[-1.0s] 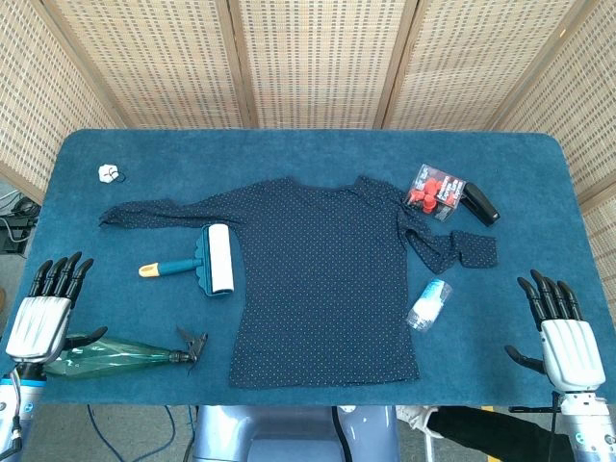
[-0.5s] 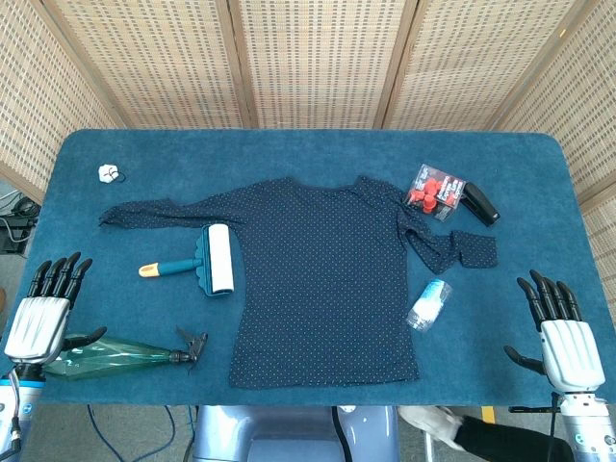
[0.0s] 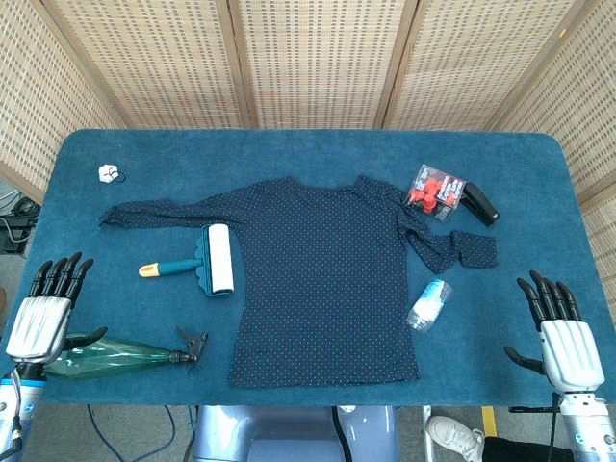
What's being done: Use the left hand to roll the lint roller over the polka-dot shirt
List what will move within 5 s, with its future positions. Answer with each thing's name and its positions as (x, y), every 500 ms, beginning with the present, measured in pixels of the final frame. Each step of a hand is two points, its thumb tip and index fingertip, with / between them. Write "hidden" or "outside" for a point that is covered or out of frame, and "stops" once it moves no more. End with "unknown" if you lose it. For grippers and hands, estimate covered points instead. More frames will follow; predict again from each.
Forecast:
teal lint roller with white roll: (197, 262) (197, 262) (197, 262) (197, 262) (197, 262) (197, 262) (197, 261) (199, 255) (208, 250) (225, 248) (243, 254)
left robot hand: (107, 328)/(92, 260) (110, 310)/(92, 242) (131, 276)/(128, 241) (146, 266)/(146, 246) (158, 276)/(156, 251) (165, 278)/(163, 257) (170, 278)/(167, 258) (171, 271)/(169, 254) (178, 262)/(177, 245) (193, 257)/(192, 244) (211, 261)/(216, 247)
right robot hand: (504, 347)/(518, 279) (505, 346)/(520, 278) (507, 345)/(521, 277) (507, 344)/(521, 276) (508, 342)/(523, 275) (510, 342)/(525, 275) (511, 341)/(526, 275) (510, 342)/(526, 275) (514, 340)/(532, 274) (522, 338)/(542, 270) (526, 337)/(546, 270)

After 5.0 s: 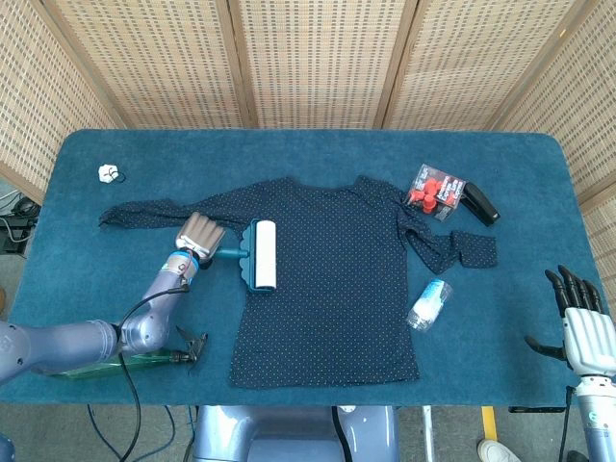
teal lint roller with white roll: (243, 254) (264, 257) (295, 263) (292, 264) (243, 256) (228, 254) (256, 257) (286, 261) (281, 261) (240, 254) (212, 254)
left robot hand: (211, 261)/(216, 247) (237, 264)/(242, 251) (272, 271)/(277, 259) (269, 270)/(274, 258) (218, 262)/(222, 248) (204, 260)/(207, 246) (233, 264)/(237, 250) (265, 270)/(269, 255) (261, 270)/(263, 255) (217, 262)/(220, 247) (191, 262)/(199, 222)
right robot hand: (526, 337)/(546, 270) (524, 337)/(544, 271) (522, 338)/(542, 271) (521, 340)/(540, 273) (510, 345)/(526, 277) (507, 346)/(521, 279) (509, 345)/(524, 279) (512, 344)/(528, 278) (512, 345)/(527, 278) (506, 347)/(519, 280) (502, 348)/(515, 281)

